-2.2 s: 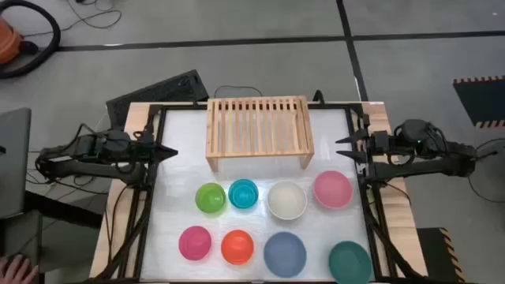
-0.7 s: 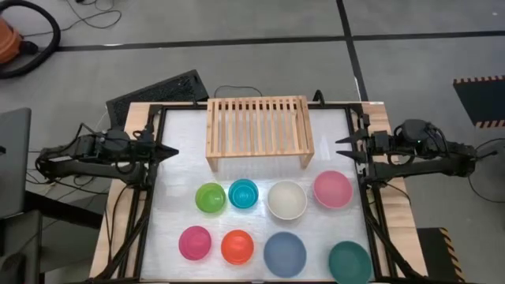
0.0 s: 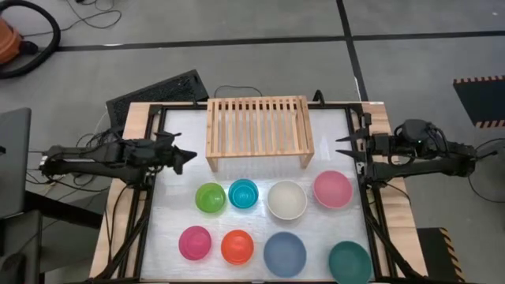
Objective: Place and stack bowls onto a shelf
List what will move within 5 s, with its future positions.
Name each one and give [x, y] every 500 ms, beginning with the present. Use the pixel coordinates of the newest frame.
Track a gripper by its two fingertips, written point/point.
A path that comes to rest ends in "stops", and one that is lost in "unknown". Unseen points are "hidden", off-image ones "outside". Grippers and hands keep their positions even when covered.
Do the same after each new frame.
robot's left gripper: [198, 154]/[198, 154] [200, 140]/[200, 140] [201, 141]/[201, 141] [193, 144]/[193, 144] [198, 161]/[198, 161] [198, 156]/[198, 156] [197, 154]/[197, 154] [185, 141]/[181, 146] [182, 120]/[182, 130] [198, 120]/[202, 136] [208, 138]/[211, 154]
robot's right gripper: [334, 150]/[334, 141] [339, 143]/[337, 135] [346, 136]/[347, 129] [350, 137]/[351, 133] [338, 137]/[340, 134] [322, 143]/[323, 140] [318, 145]/[320, 141] [332, 131]/[336, 122] [329, 132]/[336, 119] [336, 162]/[343, 145] [334, 185]/[343, 169]

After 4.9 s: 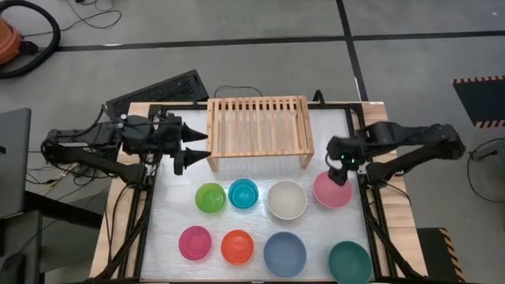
dark teal bowl: [350, 263] [350, 263] [350, 263] [350, 263] [347, 262] [342, 261] [322, 183] [301, 106] [286, 102] [282, 95] [286, 95]
robot's left gripper: [208, 137]/[211, 153] [208, 137]/[210, 153] [210, 141]/[212, 157] [208, 146]/[210, 162] [208, 146]/[209, 162] [207, 146]/[208, 162] [199, 141]/[202, 154] [196, 139]/[200, 150] stops
robot's right gripper: [332, 178]/[342, 162] [357, 232]/[358, 210] [348, 257]/[346, 234] [338, 255]/[334, 234] [344, 246]/[343, 238] [342, 238]/[342, 237] [319, 169]/[319, 169] [313, 101]/[313, 101] [298, 99]/[298, 99] [296, 93]/[297, 93] [300, 94]/[301, 94]

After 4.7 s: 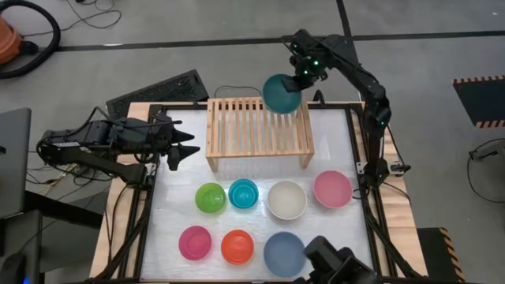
robot's right gripper: [297, 93]/[297, 92] [305, 97]/[305, 97] [304, 101]/[306, 101] [300, 97]/[309, 93] [316, 76]/[326, 72] [331, 122]/[339, 117] [343, 177]/[355, 175] [349, 192]/[363, 194] [343, 195]/[357, 198] [338, 197]/[349, 201] [341, 199]/[341, 199]

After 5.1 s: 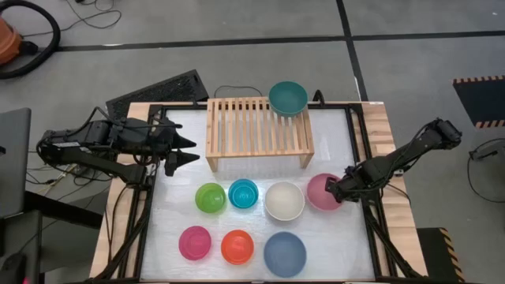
large light pink bowl: [326, 192] [331, 163] [328, 120] [309, 83] [296, 76] [294, 81] [293, 84] [292, 85] [291, 85] [290, 88] [288, 91]
robot's right gripper: [344, 198]/[345, 198] [347, 176]/[348, 176] [344, 124]/[344, 124] [318, 85]/[318, 85] [307, 84]/[307, 84] [306, 86]/[306, 86] [306, 87]/[306, 87] [306, 87]/[306, 88] [305, 89]/[305, 89] stops

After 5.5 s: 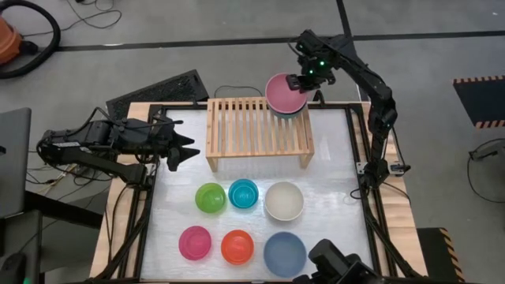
robot's left gripper: [195, 141]/[199, 151] [195, 141]/[199, 151] [195, 141]/[199, 151] [194, 138]/[199, 147] [193, 135]/[199, 143] [192, 132]/[199, 139] [192, 131]/[199, 139] [192, 130]/[199, 138] [192, 130]/[199, 138] [192, 130]/[199, 138] [193, 133]/[199, 142]
robot's right gripper: [300, 94]/[302, 93] [301, 91]/[306, 91] [298, 86]/[309, 84] [301, 71]/[306, 70] [294, 74]/[294, 74] [297, 73]/[297, 73] [294, 71]/[294, 71] [295, 74]/[295, 74] [293, 75]/[293, 75] [300, 77]/[302, 76] [296, 138]/[305, 131]

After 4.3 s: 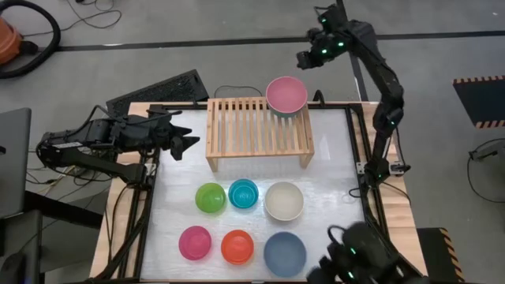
white bowl: [284, 201] [284, 201] [284, 201] [284, 201] [285, 201] [286, 202] [290, 196] [295, 185] [301, 174] [299, 156] [295, 136]
robot's right gripper: [297, 67]/[297, 67] [295, 117]/[299, 112] [307, 172]/[319, 165] [296, 193]/[307, 188] [293, 197]/[303, 193] [300, 201]/[306, 198] [302, 200]/[303, 199] [300, 195]/[300, 195] [308, 179]/[309, 178] [321, 134]/[321, 134] [308, 128]/[308, 128]

